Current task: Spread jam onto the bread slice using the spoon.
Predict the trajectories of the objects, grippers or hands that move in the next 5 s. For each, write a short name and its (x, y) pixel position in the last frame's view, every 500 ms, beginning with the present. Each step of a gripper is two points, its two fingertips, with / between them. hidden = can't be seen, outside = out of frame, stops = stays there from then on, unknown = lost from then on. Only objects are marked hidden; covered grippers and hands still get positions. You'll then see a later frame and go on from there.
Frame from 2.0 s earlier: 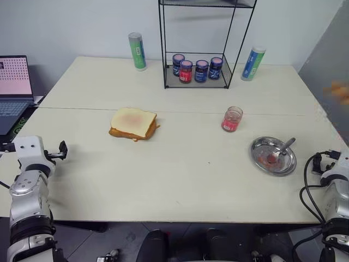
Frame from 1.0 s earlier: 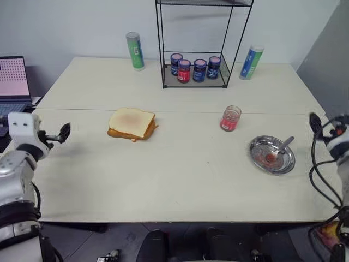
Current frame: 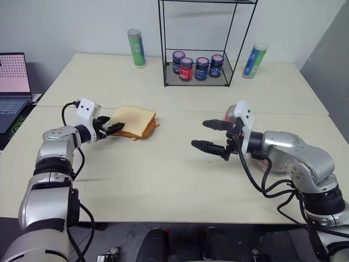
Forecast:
white bread slice: (134, 122) (149, 123) (169, 125) (189, 128) (199, 147) (201, 153) (202, 157) stops
left gripper: (124, 124)/(110, 118) (138, 120)/(128, 115) (157, 116)/(149, 111) (175, 112)/(171, 108) (187, 131)/(183, 123) (190, 136)/(187, 124) (188, 136)/(183, 117) (216, 150)/(210, 125) (227, 153)/(220, 126) stops
right gripper: (191, 142)/(202, 123) (202, 145)/(213, 125) (216, 149)/(227, 128) (230, 153)/(241, 132) (238, 154)/(250, 135) (243, 153)/(257, 137) (255, 146)/(274, 134) (285, 137)/(310, 130) (278, 132)/(292, 138) (278, 131)/(284, 139) (282, 131)/(287, 138)

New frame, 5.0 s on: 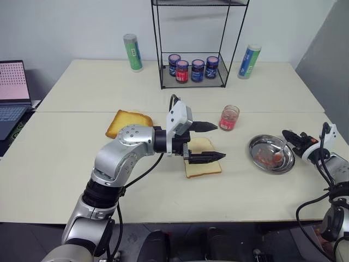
metal spoon: (282, 148) (280, 138) (263, 104) (253, 102) (243, 99) (237, 102) (232, 108) (231, 112) (232, 114) (236, 113) (240, 113)
left gripper: (226, 155)/(218, 128) (219, 154)/(210, 128) (208, 144)/(197, 122) (207, 141)/(195, 119) (206, 137)/(192, 116) (205, 136)/(192, 115) (205, 136)/(191, 116) (205, 136)/(191, 115) (205, 135)/(191, 115) stops
right gripper: (282, 131)/(287, 138) (283, 118)/(287, 125) (272, 81)/(272, 89) (260, 78)/(261, 87) (249, 76)/(249, 85) (241, 80)/(242, 89) (232, 90)/(233, 97) (230, 95)/(232, 102) (231, 99)/(233, 105) (240, 98)/(242, 105) (248, 97)/(248, 105)

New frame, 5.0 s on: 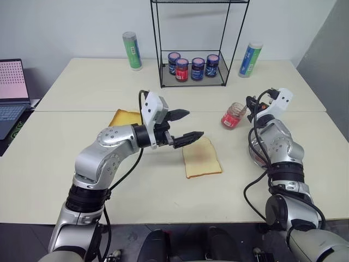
metal spoon: (240, 113) (240, 111) (244, 108) (244, 105) (244, 103) (239, 107) (233, 111) (232, 113) (234, 112) (236, 110) (238, 108)
right gripper: (248, 97)/(248, 105) (249, 94)/(249, 102) (256, 91)/(255, 99) (258, 88)/(257, 96) (259, 85)/(258, 93) (248, 90)/(248, 97) (237, 95)/(238, 102) (233, 98)/(234, 105) (237, 97)/(238, 104) (242, 96)/(242, 103) (248, 93)/(247, 100)

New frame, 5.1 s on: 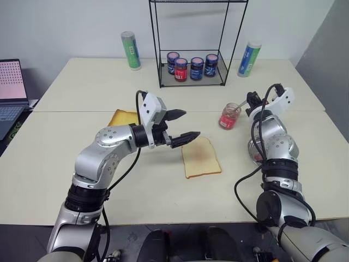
metal spoon: (239, 108) (240, 104) (243, 102) (238, 97) (224, 100) (205, 135) (206, 140) (206, 141) (209, 147) (208, 145) (212, 153)
left gripper: (201, 133)/(187, 112) (200, 134)/(187, 113) (201, 132)/(187, 111) (197, 135)/(185, 113) (189, 146)/(179, 121) (174, 171)/(163, 147) (175, 172)/(164, 147) (177, 170)/(166, 146) stops
right gripper: (249, 93)/(248, 100) (252, 90)/(251, 98) (259, 87)/(257, 95) (254, 80)/(253, 88) (238, 80)/(238, 88) (208, 115)/(210, 122) (206, 122)/(209, 129) (213, 124)/(214, 130) (217, 133)/(219, 139) (218, 132)/(220, 138) (222, 140)/(225, 146)

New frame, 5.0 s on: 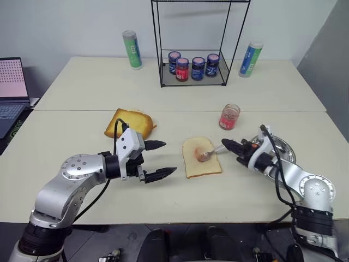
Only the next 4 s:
metal spoon: (212, 153) (207, 152) (209, 153) (216, 155) (209, 142) (237, 132) (282, 138) (287, 150) (288, 152)
left gripper: (177, 168)/(166, 144) (178, 168)/(168, 143) (178, 168)/(168, 143) (178, 167)/(168, 143) (180, 166)/(170, 141) (192, 162)/(183, 136) (228, 162)/(226, 130) (238, 166)/(236, 136) (237, 167)/(235, 136)
right gripper: (222, 140)/(225, 146) (216, 140)/(219, 146) (219, 142)/(222, 147) (226, 144)/(230, 149) (219, 132)/(222, 137) (251, 123)/(254, 128) (298, 130)/(301, 136) (301, 140)/(305, 147) (299, 138)/(311, 152)

